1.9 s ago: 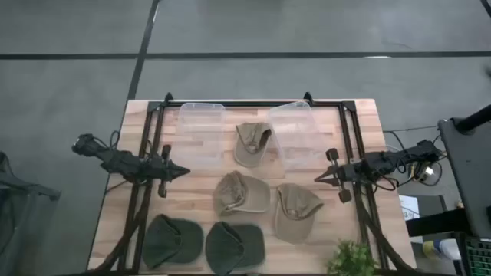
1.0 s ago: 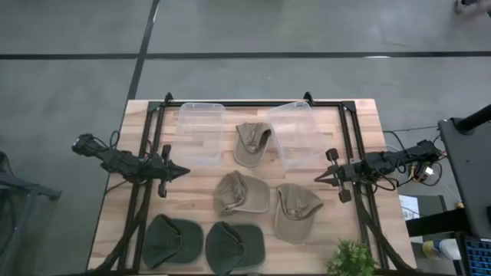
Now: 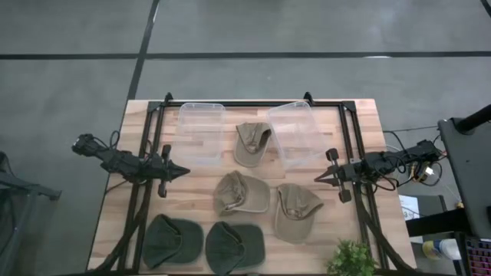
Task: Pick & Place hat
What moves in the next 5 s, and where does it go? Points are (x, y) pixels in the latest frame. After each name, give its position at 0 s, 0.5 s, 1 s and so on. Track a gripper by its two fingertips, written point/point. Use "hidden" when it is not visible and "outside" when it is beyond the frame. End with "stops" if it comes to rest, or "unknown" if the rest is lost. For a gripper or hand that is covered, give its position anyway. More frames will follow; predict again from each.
tan baseball cap: (297, 212) (297, 212) (297, 212) (297, 212) (297, 212) (297, 212) (297, 212) (297, 212) (292, 220) (291, 219) (294, 188)
robot's right gripper: (314, 181)/(314, 181) (314, 181)/(314, 181) (320, 176)/(320, 176) (309, 186)/(308, 185) (293, 214)/(295, 211) (317, 224)/(324, 219) (313, 226)/(320, 222) (309, 228)/(316, 224) (310, 226)/(311, 226) (311, 221)/(311, 221) (312, 198)/(312, 198)

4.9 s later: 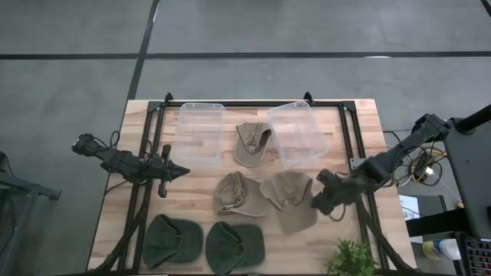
tan baseball cap: (291, 201) (308, 138) (303, 135) (298, 132) (292, 129) (292, 131) stops
robot's right gripper: (311, 206)/(311, 206) (324, 151)/(325, 151) (327, 126)/(328, 126) (317, 125)/(318, 125) (310, 133)/(310, 133) (305, 138)/(306, 137) (292, 130)/(299, 126) (270, 155)/(272, 146) (257, 179)/(257, 169) (248, 188)/(250, 180) (251, 179)/(253, 171)

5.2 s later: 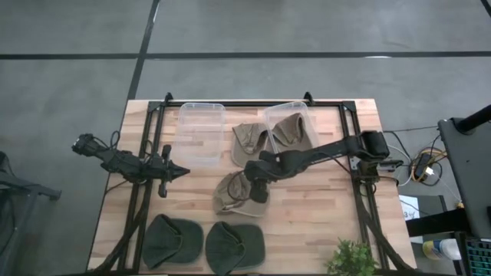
tan baseball cap: (241, 195) (240, 195) (239, 196) (241, 196) (250, 194) (257, 193) (262, 192) (267, 179) (268, 134) (283, 105) (288, 123)
robot's right gripper: (251, 184)/(253, 176) (251, 186)/(254, 177) (252, 183)/(252, 183) (250, 180)/(250, 180) (257, 176)/(257, 176) (263, 176)/(263, 176) (269, 175)/(269, 175) (275, 167)/(275, 167) (285, 113)/(285, 113) (300, 100)/(300, 100) (304, 114)/(305, 114)

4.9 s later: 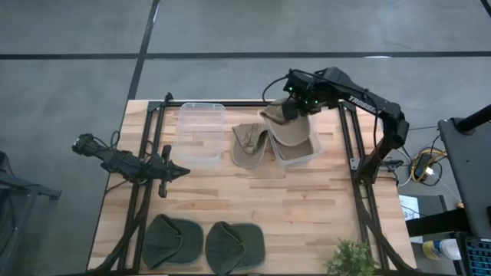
tan baseball cap: (288, 122) (290, 129) (291, 135) stops
robot's right gripper: (304, 112)/(304, 112) (305, 121)/(305, 121) (300, 128)/(307, 125) (280, 122)/(286, 115) (261, 147)/(265, 139) (248, 177)/(254, 171) (248, 180)/(254, 176) (247, 173)/(254, 171) (241, 193)/(245, 185) (249, 184)/(247, 175) (253, 177)/(248, 171)

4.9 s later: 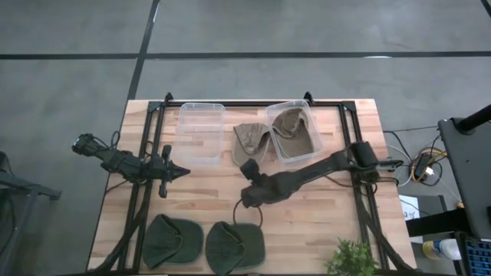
tan baseball cap: (250, 145) (250, 145) (248, 146) (245, 147) (243, 148) (245, 147) (247, 136) (250, 131) (250, 128) (250, 125) (243, 123)
robot's left gripper: (191, 172)/(191, 172) (191, 172)/(191, 172) (191, 172)/(191, 172) (191, 172)/(191, 172) (191, 172)/(191, 172) (191, 172)/(191, 172) (191, 172)/(191, 172) (191, 172)/(191, 172) (191, 172)/(191, 172) (191, 172)/(191, 172) (180, 149)/(180, 149)
robot's right gripper: (252, 178)/(247, 171) (257, 167)/(252, 161) (256, 157)/(255, 157) (247, 159)/(247, 159) (253, 160)/(253, 160) (250, 163)/(250, 163) (254, 150)/(254, 150) (266, 138)/(266, 138) (280, 127)/(280, 127) (266, 137)/(266, 137) (253, 140)/(253, 140)

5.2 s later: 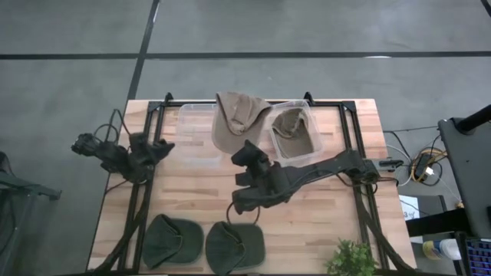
tan baseball cap: (239, 122) (226, 128) (224, 129) (221, 131) (219, 133) (219, 130) (212, 116) (178, 82) (161, 67) (162, 68) (177, 71)
robot's left gripper: (173, 144)/(173, 144) (183, 144)/(182, 145) (187, 139)/(187, 141) (195, 142)/(196, 144) (197, 141)/(198, 143) (195, 139)/(195, 140) (183, 125)/(183, 126) (158, 99)/(159, 99) (142, 85)/(142, 85) (150, 90)/(150, 90) (158, 93)/(158, 93)
robot's right gripper: (247, 141)/(247, 141) (235, 145)/(235, 145) (232, 146)/(232, 146) (230, 148)/(230, 148) (227, 151)/(227, 151) (226, 151)/(226, 150) (223, 145)/(221, 141) (226, 140)/(225, 132) (216, 138)/(221, 125) (204, 123)/(209, 108) (199, 120)/(204, 105)

